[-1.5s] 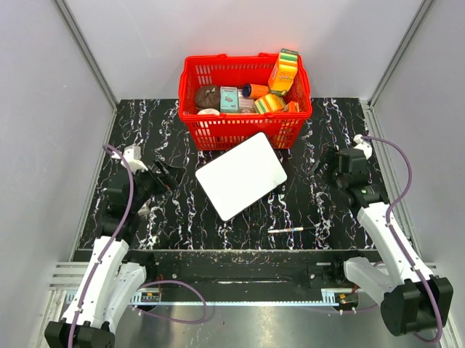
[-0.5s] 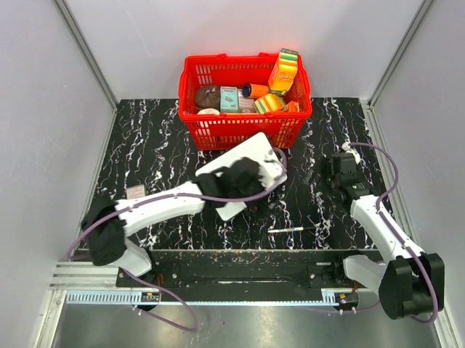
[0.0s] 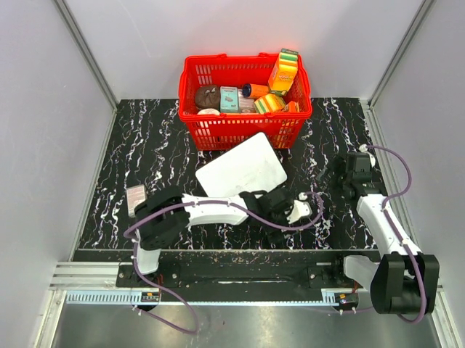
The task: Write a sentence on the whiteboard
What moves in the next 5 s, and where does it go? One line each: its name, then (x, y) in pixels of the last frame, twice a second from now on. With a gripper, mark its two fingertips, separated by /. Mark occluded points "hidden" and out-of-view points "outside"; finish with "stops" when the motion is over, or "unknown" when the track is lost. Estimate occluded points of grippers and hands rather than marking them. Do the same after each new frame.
white and black marker: hidden hidden hidden hidden hidden (226, 182) (229, 184) (234, 182) (237, 181) (240, 184) (247, 187)
robot's left gripper: (275, 219)/(282, 239) (285, 230)/(286, 231) (274, 217)/(274, 217) (231, 184)/(231, 184) (216, 185)/(216, 185) (221, 187)/(222, 187) (225, 189)/(225, 189) (223, 187)/(230, 194) (231, 196)/(232, 196) (232, 200)/(232, 200) (231, 199)/(233, 203)
robot's right gripper: (318, 176)/(337, 190) (318, 178)/(337, 193) (318, 173)/(337, 187) (307, 161)/(324, 171) (260, 169)/(271, 171) (235, 180)/(241, 180) (227, 180)/(230, 181) (234, 175)/(234, 175) (237, 174)/(239, 174) (238, 175)/(242, 176) (240, 179)/(241, 180)

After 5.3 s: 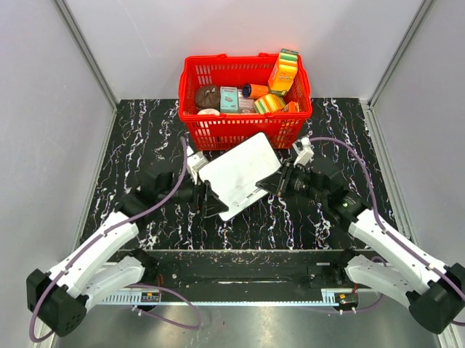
white and black marker: (259, 190) (279, 194) (287, 191) (290, 190) (303, 185) (309, 185) (310, 186) (310, 187) (308, 188) (305, 190) (303, 190)
robot's left gripper: (219, 196)/(228, 207) (203, 212)/(218, 216) (205, 212)/(217, 215) (222, 212)/(240, 219) (250, 216)/(263, 223) (262, 214)/(262, 214) (248, 217)/(248, 217) (232, 217)/(232, 217) (219, 191)/(240, 199) (178, 176)/(196, 172) (194, 175)/(205, 173)
robot's right gripper: (257, 183)/(259, 184) (280, 188)/(281, 188) (284, 186)/(286, 186) (288, 185)/(290, 185) (303, 179)/(305, 180) (307, 179)/(309, 180) (307, 182)/(309, 182) (307, 183)/(309, 183) (305, 184)/(307, 184) (301, 184)/(303, 185) (300, 186)/(302, 187)

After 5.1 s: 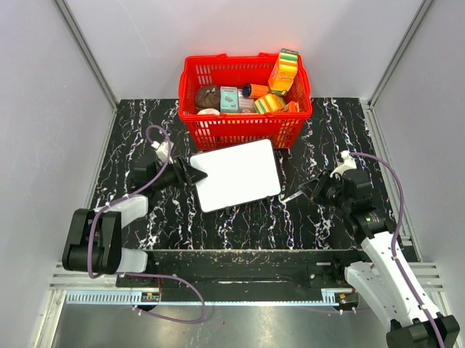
whiteboard: (235, 175) (240, 175) (241, 178) (246, 184) (252, 192) stops
white and black marker: (303, 191) (303, 191) (302, 191) (300, 189) (297, 188) (290, 183) (279, 177) (274, 172) (266, 168) (254, 165) (248, 169)
robot's left gripper: (197, 175)/(206, 174) (208, 176)/(208, 176) (208, 185)/(208, 185) (216, 194)/(216, 194) (222, 206)/(222, 206) (216, 207)/(222, 211) (214, 191)/(219, 194) (219, 187)/(219, 188) (212, 185)/(218, 188) (212, 186)/(218, 190) (216, 189)/(217, 190)
robot's right gripper: (300, 186)/(302, 187) (300, 186)/(302, 187) (299, 186)/(301, 187) (298, 185)/(300, 186) (298, 184)/(299, 184) (294, 176)/(295, 176) (278, 171)/(279, 170) (272, 163)/(274, 162) (262, 164)/(263, 163) (249, 161)/(251, 160) (240, 166)/(242, 165)

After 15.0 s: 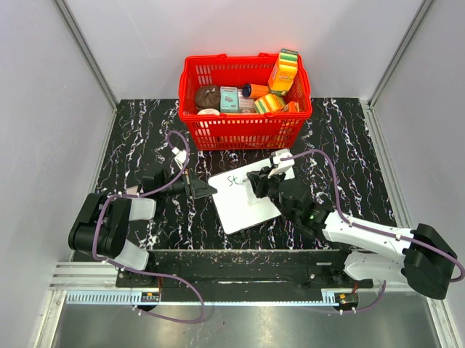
white and black marker: (257, 175) (258, 174) (258, 172) (259, 172) (259, 171) (259, 169) (259, 169) (259, 170) (260, 172) (262, 173) (264, 169)
robot's right gripper: (249, 172)/(252, 172) (251, 169)/(254, 168) (250, 168)/(253, 167) (249, 168)/(252, 168) (251, 167)/(253, 166) (253, 165)/(255, 165) (252, 165)/(255, 164) (250, 166)/(253, 166) (252, 169)/(254, 169) (254, 170)/(257, 169) (259, 165)/(261, 164)

